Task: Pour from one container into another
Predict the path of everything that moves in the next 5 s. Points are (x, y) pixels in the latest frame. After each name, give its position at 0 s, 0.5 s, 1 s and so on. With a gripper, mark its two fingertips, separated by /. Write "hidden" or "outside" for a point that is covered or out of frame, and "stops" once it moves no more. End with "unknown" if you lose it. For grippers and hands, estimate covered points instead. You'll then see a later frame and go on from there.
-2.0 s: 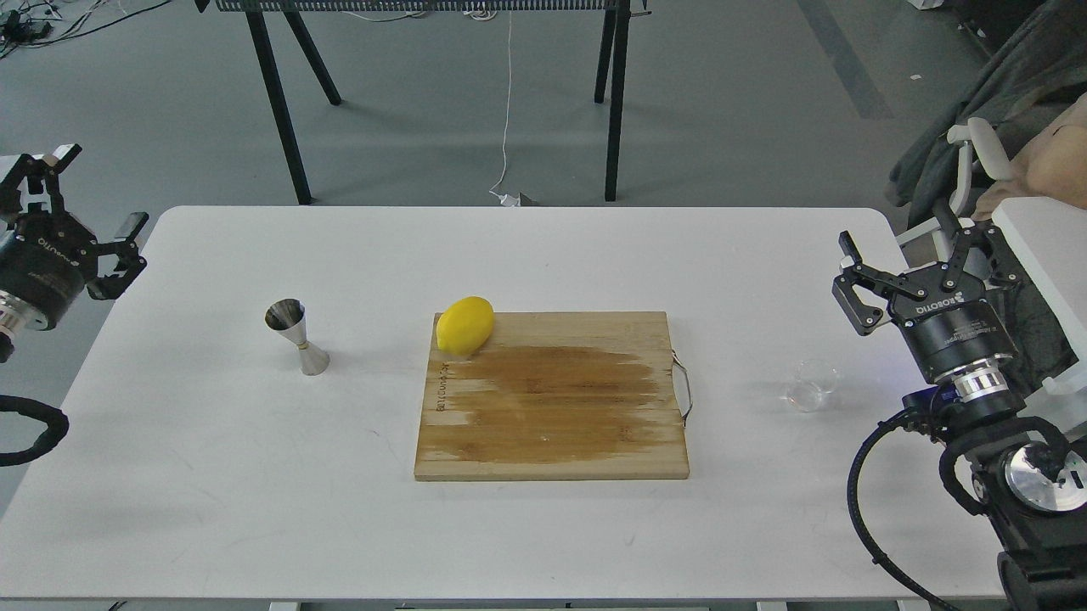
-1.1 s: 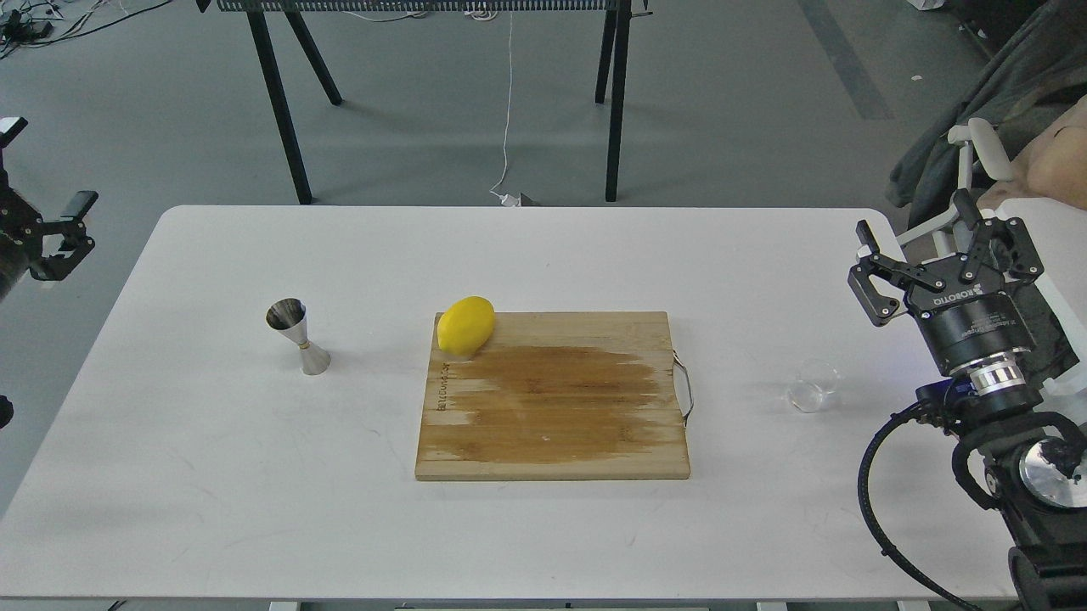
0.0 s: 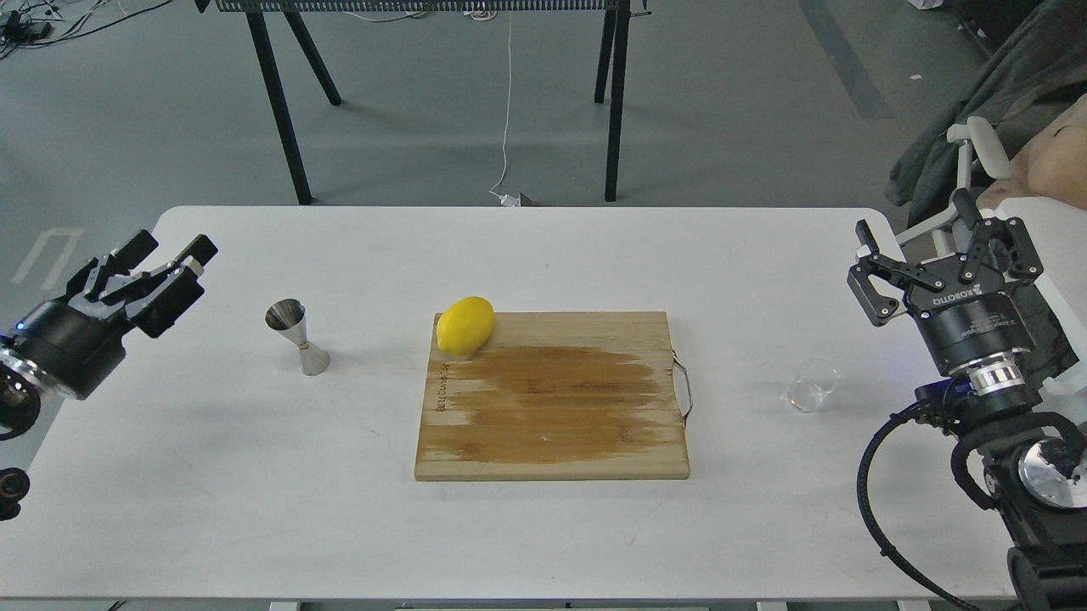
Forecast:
steel jigger: (297, 336) (297, 336) (297, 336) (297, 336) (297, 336) (297, 336) (297, 332) (312, 258) (467, 259) (576, 306) (562, 329)
robot's left gripper: (210, 243)/(154, 235) (276, 374)/(223, 366) (299, 372)/(246, 368) (320, 351)/(267, 346) (337, 336)/(284, 333) (344, 322)/(303, 321) (320, 325)/(314, 325) (328, 284)/(325, 284) (504, 191)/(501, 190) (599, 313)/(596, 311) (567, 351)/(562, 348)
robot's right gripper: (959, 192)/(868, 220) (961, 191)/(869, 219) (963, 189)/(871, 217) (963, 188)/(871, 216) (963, 188)/(871, 216) (965, 187)/(872, 215) (965, 187)/(872, 215) (965, 187)/(872, 214) (965, 163)/(872, 192) stops

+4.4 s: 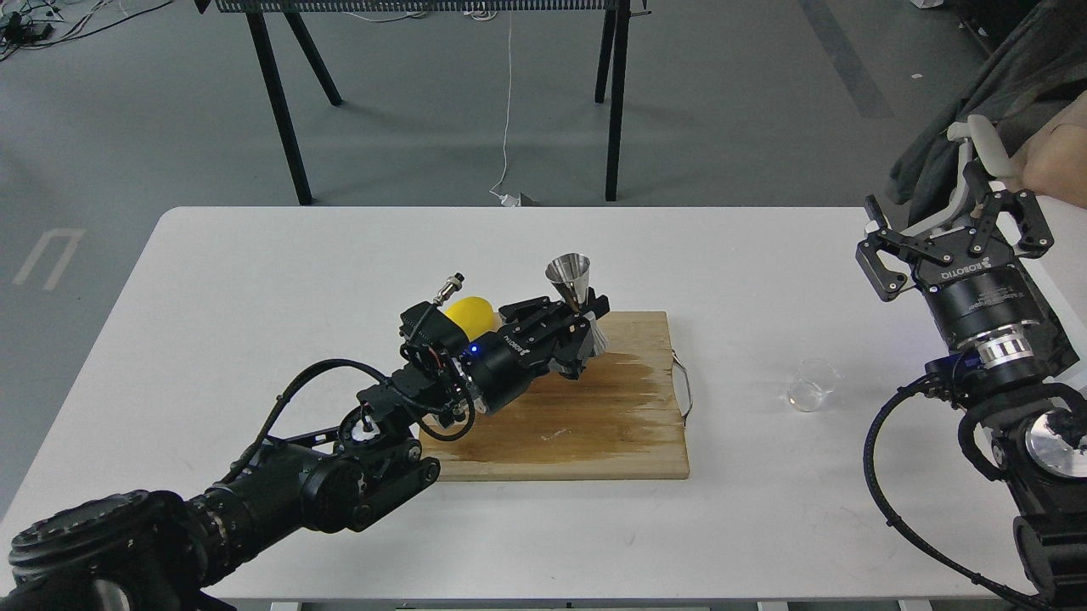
steel jigger: (577, 304) (563, 327) (549, 349) (544, 366) (549, 372) stops
robot's left gripper: (605, 302)/(602, 300) (566, 350)/(563, 348) (570, 358)/(557, 350) (573, 367)/(550, 352) (581, 387)/(535, 357) (579, 403)/(532, 373) (585, 411)/(538, 382) (512, 406)/(468, 379) (304, 268)/(284, 302) (110, 139)/(172, 204) (124, 150)/(187, 212)
robot's right gripper: (970, 166)/(877, 195) (972, 164)/(879, 194) (971, 165)/(878, 195) (968, 166)/(875, 197) (967, 166)/(874, 197) (963, 168)/(872, 198) (963, 169)/(871, 200) (962, 169)/(871, 199) (920, 180)/(834, 214) (915, 213)/(833, 239) (919, 344)/(842, 361)

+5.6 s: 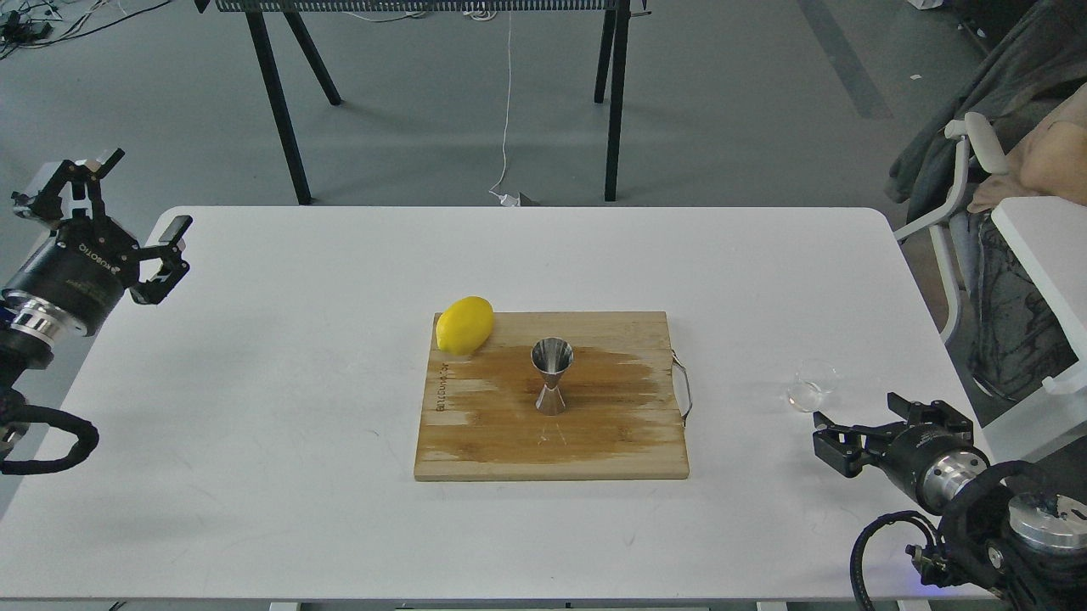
small clear glass beaker: (812, 387) (812, 387) (812, 387) (812, 387) (812, 387) (812, 387) (812, 387) (812, 387) (812, 375) (780, 287) (670, 259)
robot's left gripper: (119, 155)/(182, 216) (119, 158)/(181, 218) (128, 163)/(189, 223) (130, 164)/(192, 224) (131, 168)/(192, 227) (131, 169)/(192, 228) (123, 171)/(184, 229) (123, 175)/(183, 233) (122, 177)/(183, 235) (121, 177)/(182, 235) (135, 182)/(195, 239)
robot's right gripper: (891, 398)/(823, 414) (873, 397)/(807, 411) (866, 386)/(801, 400) (864, 377)/(799, 391) (856, 373)/(800, 385) (849, 374)/(797, 385) (843, 371)/(798, 381) (830, 375)/(796, 383) (824, 365)/(798, 371) (792, 279)/(767, 289) (666, 223)/(648, 247)

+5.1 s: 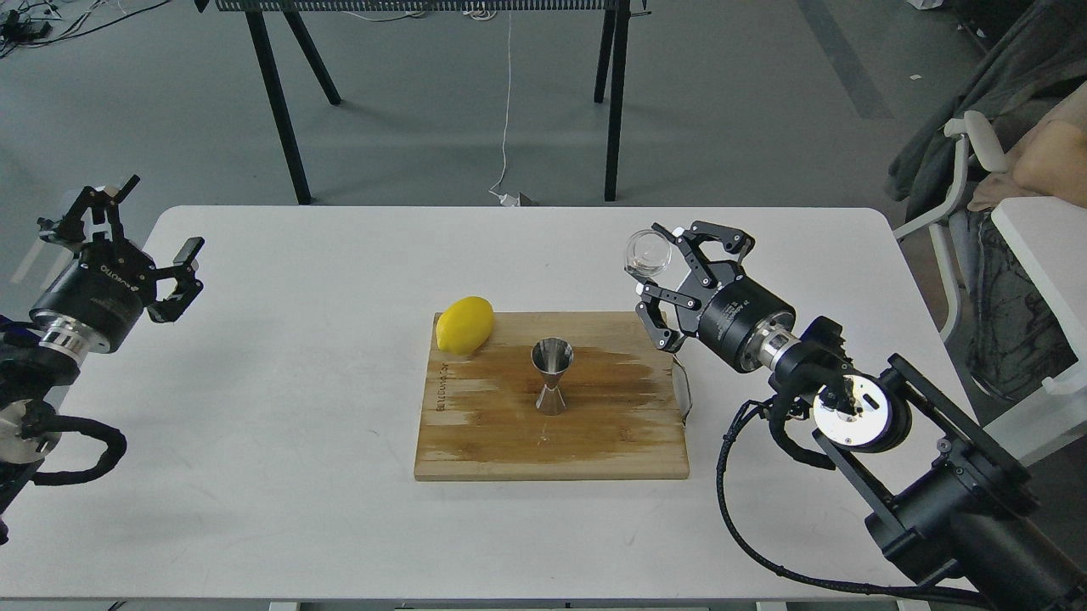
small clear glass beaker: (650, 256) (587, 291) (563, 304) (560, 306) (559, 304) (557, 302) stops
robot's right gripper: (652, 233)/(635, 257) (576, 267)/(570, 294) (557, 278)/(555, 304) (553, 288)/(554, 313) (552, 287)/(556, 310) (549, 291)/(556, 313) (549, 285)/(556, 306) (542, 293)/(552, 312) (538, 295)/(550, 313) stops

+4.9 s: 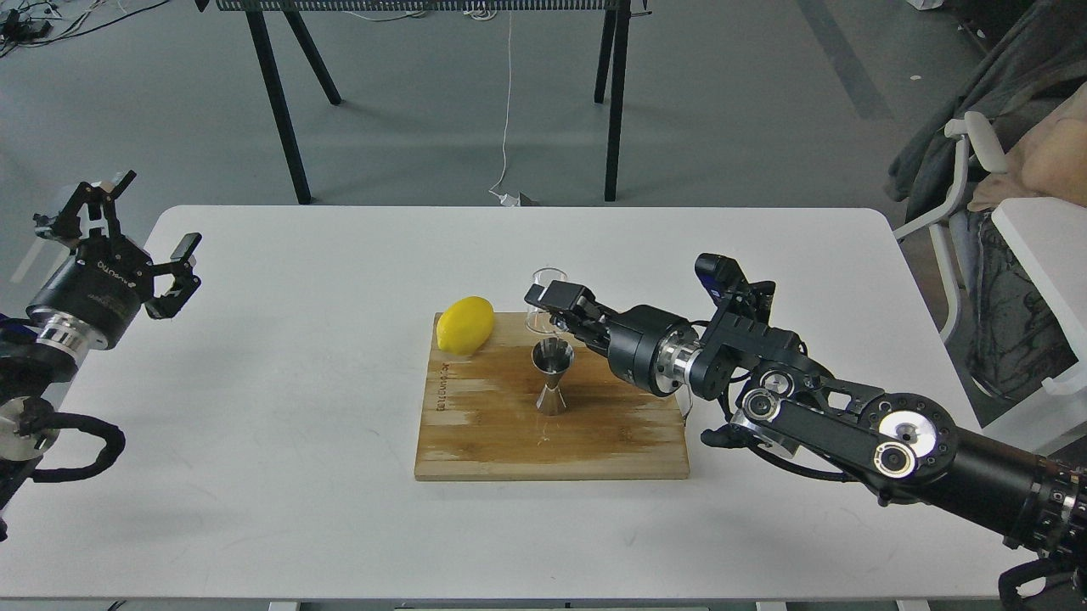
small clear glass beaker: (549, 302) (550, 308) (568, 304) (659, 279) (750, 253) (824, 309) (828, 362) (820, 373) (807, 376) stops
robot's right gripper: (534, 295)/(548, 309) (533, 305)/(549, 317) (534, 304)/(550, 315) (545, 260)/(551, 282) (710, 202)/(687, 218) (851, 334)/(826, 336) (842, 355)/(818, 358) (825, 363)/(793, 368) (828, 365)/(787, 372) (837, 367)/(780, 376) (843, 371)/(777, 381)

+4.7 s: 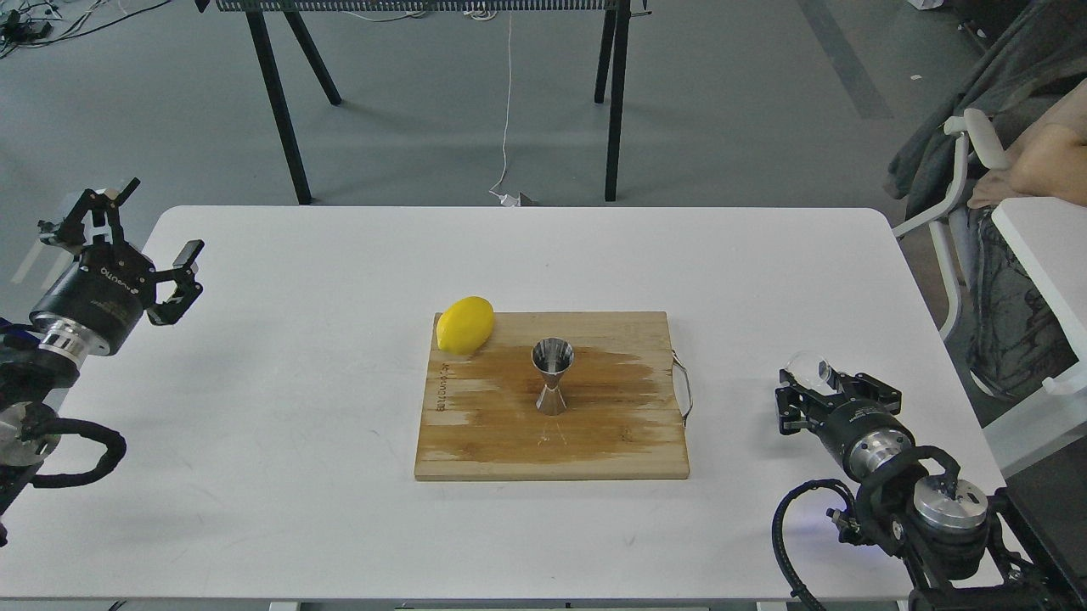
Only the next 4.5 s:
robot's left gripper: (136, 185)/(195, 241) (136, 185)/(195, 241) (135, 184)/(194, 241) (135, 184)/(194, 241) (135, 184)/(194, 241) (135, 184)/(194, 241) (135, 186)/(194, 243) (134, 199)/(191, 255) (143, 218)/(198, 272) (145, 212)/(201, 266)
robot's right gripper: (840, 367)/(778, 378) (842, 371)/(777, 382) (839, 369)/(773, 380) (832, 372)/(766, 383) (832, 372)/(766, 383) (821, 376)/(756, 389) (834, 352)/(766, 366) (917, 209)/(831, 243) (930, 216)/(845, 246) (956, 217)/(867, 241)

